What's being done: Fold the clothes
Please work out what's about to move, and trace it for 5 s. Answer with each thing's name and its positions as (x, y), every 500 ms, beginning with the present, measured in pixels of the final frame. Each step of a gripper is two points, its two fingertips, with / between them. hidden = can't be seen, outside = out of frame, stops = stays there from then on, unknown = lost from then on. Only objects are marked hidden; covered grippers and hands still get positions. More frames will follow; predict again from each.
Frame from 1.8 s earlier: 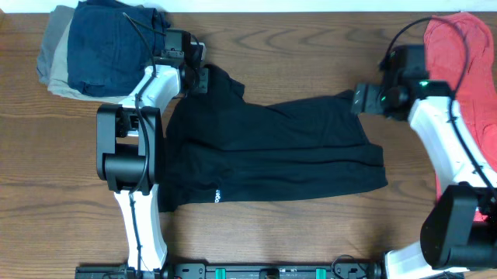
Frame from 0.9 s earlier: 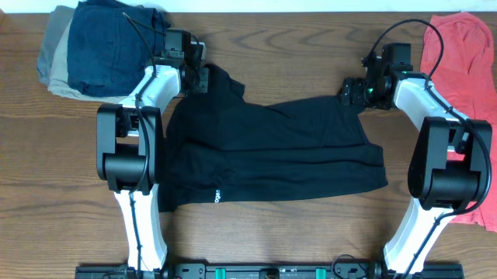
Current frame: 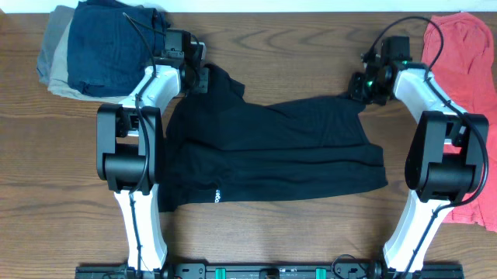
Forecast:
black shirt: (252, 149) (256, 143) (256, 143) (256, 154) (256, 159) (256, 159) (256, 160) (256, 159) (259, 159) stops
robot's left gripper: (201, 81)/(202, 81) (195, 63)/(195, 63) (189, 78)/(190, 79) (186, 110)/(186, 110) (182, 134)/(182, 134) (181, 135)/(182, 135) (182, 135)/(182, 135) (181, 131)/(182, 131) (173, 134)/(174, 134) (174, 139)/(174, 139) (175, 141)/(176, 141)
robot's right gripper: (349, 94)/(349, 94) (358, 75)/(358, 75) (364, 87)/(364, 87) (381, 107)/(381, 107) (385, 118)/(386, 119) (362, 124)/(397, 134) (336, 143)/(367, 146) (353, 141)/(353, 141) (363, 134)/(363, 134) (370, 126)/(377, 127) (354, 124)/(374, 128)

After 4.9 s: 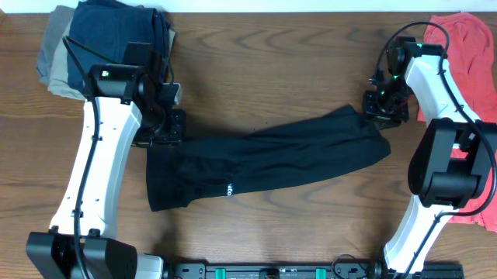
robot's left gripper: (175, 142)/(176, 142) (175, 140)/(176, 140) (175, 139)/(176, 139) (175, 139)/(176, 139) (175, 139)/(176, 139) (175, 139)/(176, 139) (175, 137)/(176, 137) (175, 143)/(176, 143) (178, 165)/(179, 165) (181, 173)/(181, 173) (182, 183)/(183, 183)
robot's right gripper: (362, 125)/(377, 128) (330, 134)/(352, 138) (326, 136)/(347, 142) (326, 139)/(349, 148) (326, 129)/(346, 137) (334, 126)/(339, 128) (349, 121)/(349, 121) (368, 121)/(368, 121) (379, 126)/(379, 126) (381, 152)/(381, 152) (381, 142)/(383, 142)

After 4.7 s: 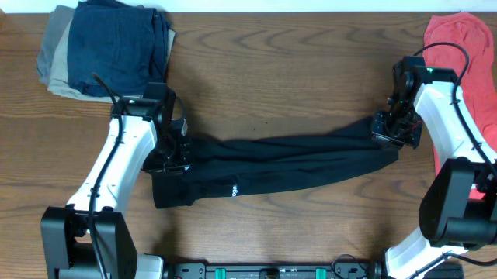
black shirt: (270, 164) (270, 164) (270, 164) (270, 164) (270, 164) (261, 167) (250, 170) (245, 170) (245, 170) (248, 170) (250, 170)
robot's left gripper: (182, 172)/(183, 172) (179, 184)/(184, 184) (171, 189)/(186, 187) (198, 162)/(199, 162) (207, 172)/(208, 171) (183, 187)/(184, 187) (156, 182)/(157, 182) (134, 178)/(163, 164) (155, 171)/(188, 158) (159, 169)/(192, 157) (159, 169)/(192, 157)
robot's right gripper: (382, 148)/(383, 149) (377, 139)/(386, 143) (358, 126)/(394, 138) (365, 127)/(365, 127) (350, 146)/(350, 146) (350, 148)/(350, 148) (360, 156)/(361, 156) (359, 146)/(394, 159) (365, 156)/(391, 171) (348, 163)/(359, 169) (355, 165)/(355, 165)

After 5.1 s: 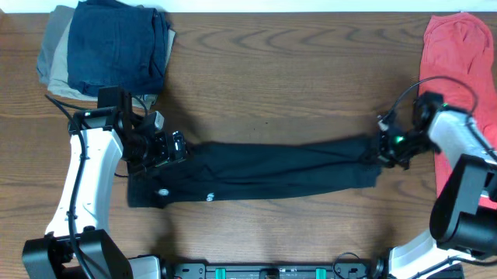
black shirt: (250, 170) (267, 168) (264, 167) (252, 167) stops
robot's left gripper: (159, 169)/(192, 157) (159, 169)/(192, 157) (159, 168)/(192, 156) (159, 169)/(192, 156) (159, 169)/(192, 156) (159, 169)/(192, 156) (159, 168)/(192, 156) (159, 168)/(192, 156) (159, 163)/(191, 151) (130, 158)/(162, 141) (147, 164)/(173, 148)
robot's right gripper: (362, 161)/(362, 161) (391, 148)/(391, 148) (351, 144)/(351, 144) (316, 147)/(316, 147) (298, 161)/(299, 161) (282, 168)/(304, 165) (300, 167)/(300, 167) (272, 184)/(272, 184) (287, 150)/(304, 150) (370, 113)/(408, 127) (377, 113)/(414, 128)

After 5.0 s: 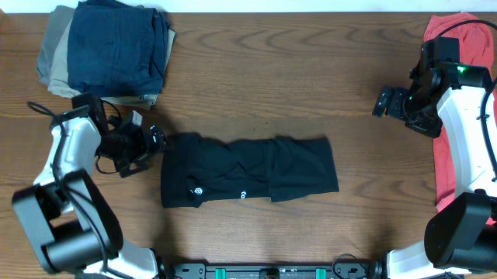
black shirt: (250, 169) (250, 169) (251, 169) (248, 169) (232, 169) (234, 169) (241, 170) (248, 172) (250, 174) (252, 174) (254, 174)
robot's left gripper: (147, 164)/(173, 148) (164, 171)/(185, 156) (186, 175)/(204, 162) (196, 172)/(198, 171) (176, 171)/(177, 170) (188, 151)/(189, 151) (233, 157)/(234, 157) (259, 164)/(261, 164) (254, 172)/(288, 176) (237, 155)/(272, 160) (226, 191)/(245, 192)

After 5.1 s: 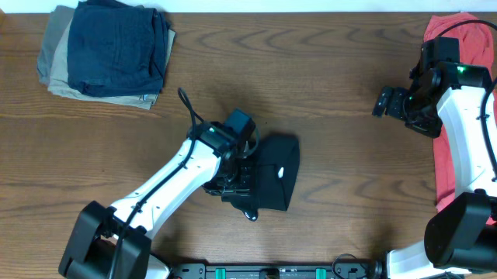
black shirt: (255, 174) (255, 174) (255, 174) (255, 174) (256, 174) (258, 174) (249, 166) (222, 135) (198, 100) (180, 69) (163, 39)
robot's left gripper: (232, 193)/(248, 194) (237, 208)/(246, 208) (230, 173)/(258, 175) (179, 155)/(212, 147) (206, 165)/(228, 156) (227, 167)/(241, 164) (228, 169)/(230, 168) (196, 120)/(198, 120) (169, 79)/(171, 79) (160, 40)/(163, 40) (143, 24)/(145, 24)

